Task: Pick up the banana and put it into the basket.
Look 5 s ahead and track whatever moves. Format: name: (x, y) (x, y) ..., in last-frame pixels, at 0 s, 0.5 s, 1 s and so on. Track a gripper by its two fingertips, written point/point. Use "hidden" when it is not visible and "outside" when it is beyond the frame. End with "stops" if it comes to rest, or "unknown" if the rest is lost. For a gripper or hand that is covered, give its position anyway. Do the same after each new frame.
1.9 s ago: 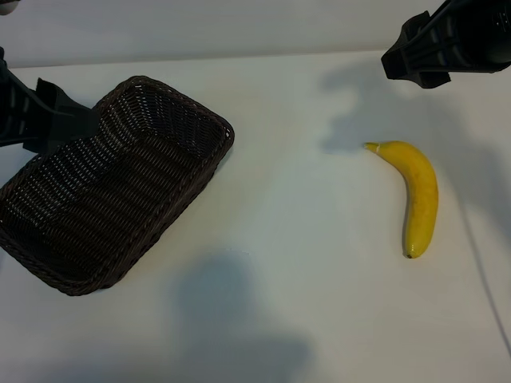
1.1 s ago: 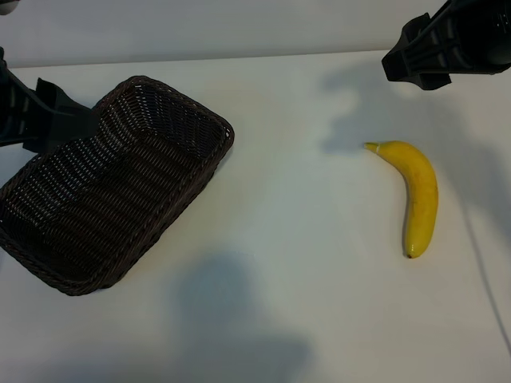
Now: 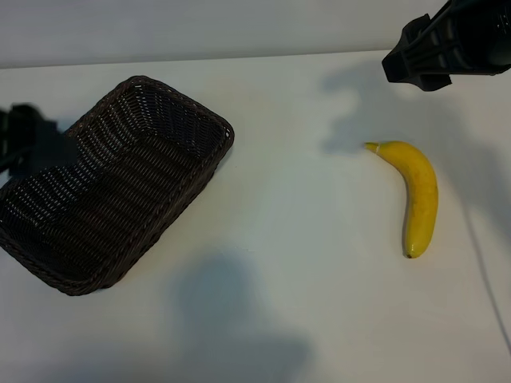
dark brown wicker basket: (114, 185) (114, 185) (114, 185) (114, 185) (114, 185) (114, 185) (114, 185) (127, 183) (142, 171) (186, 151) (229, 150)
robot's left gripper: (29, 154)/(75, 150) outside outside outside outside/(0, 236) outside/(31, 247) (37, 274)/(65, 245) (55, 257)/(63, 248) (51, 222)/(60, 215) (85, 169)/(95, 165) (137, 161)/(146, 158)
robot's right gripper: (391, 70)/(437, 51) (392, 74)/(438, 55) (394, 78)/(439, 59) (394, 80)/(439, 61) (394, 80)/(439, 61) (395, 81)/(439, 63) stops

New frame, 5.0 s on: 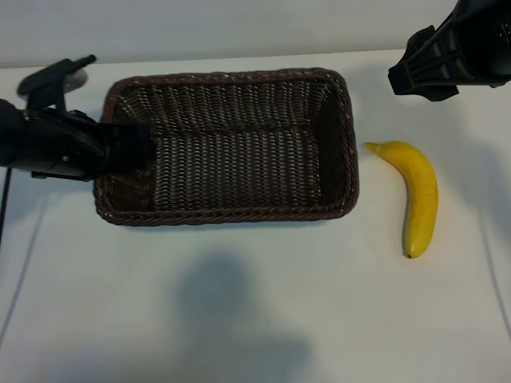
dark brown wicker basket: (228, 148) (239, 163) (246, 162) (255, 161) (261, 163) (259, 167) stops
robot's left gripper: (134, 160)/(143, 157) (156, 173)/(164, 170) (157, 162)/(175, 155) (160, 159)/(190, 147) (141, 150)/(174, 142) (108, 147)/(144, 147) (66, 161)/(106, 169) (83, 152)/(120, 168) (96, 154)/(130, 174) (85, 159)/(121, 178) (83, 159)/(119, 178)
robot's right gripper: (397, 83)/(438, 66) (397, 83)/(438, 66) (397, 83)/(438, 66) (397, 83)/(438, 66) (397, 85)/(438, 68) (398, 86)/(438, 69) (398, 85)/(438, 68) (403, 78)/(444, 61) (447, 85)/(494, 62) (428, 109)/(471, 88) (442, 124)/(484, 108)

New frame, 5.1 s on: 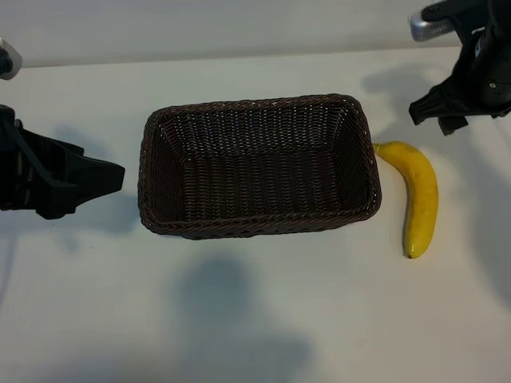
yellow banana: (416, 191) (416, 191) (416, 191) (416, 191) (418, 192) (438, 154) (458, 116) (459, 85) (386, 81) (320, 128) (297, 131)
robot's right gripper: (446, 129)/(488, 114) (423, 152)/(462, 142) (417, 175)/(454, 164) (409, 187)/(444, 177) (409, 195)/(441, 186) (414, 193)/(439, 186) (435, 156)/(462, 149) (463, 70)/(495, 66) (383, 76)/(412, 71) (316, 124)/(341, 114) (289, 126)/(313, 117)

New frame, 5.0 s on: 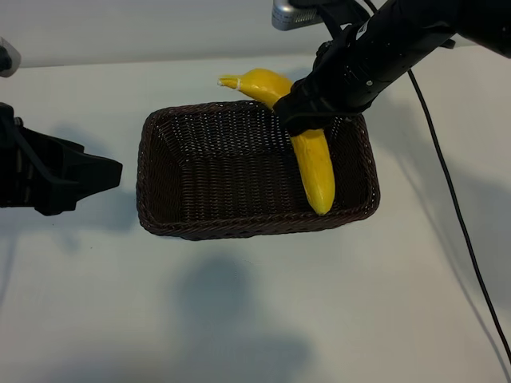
yellow banana: (295, 131) (290, 144) (286, 175) stops
robot's right gripper: (289, 127)/(312, 118) (282, 137)/(308, 127) (276, 125)/(313, 112) (349, 84)/(393, 65) (377, 91)/(423, 71) (381, 87)/(427, 67) stops

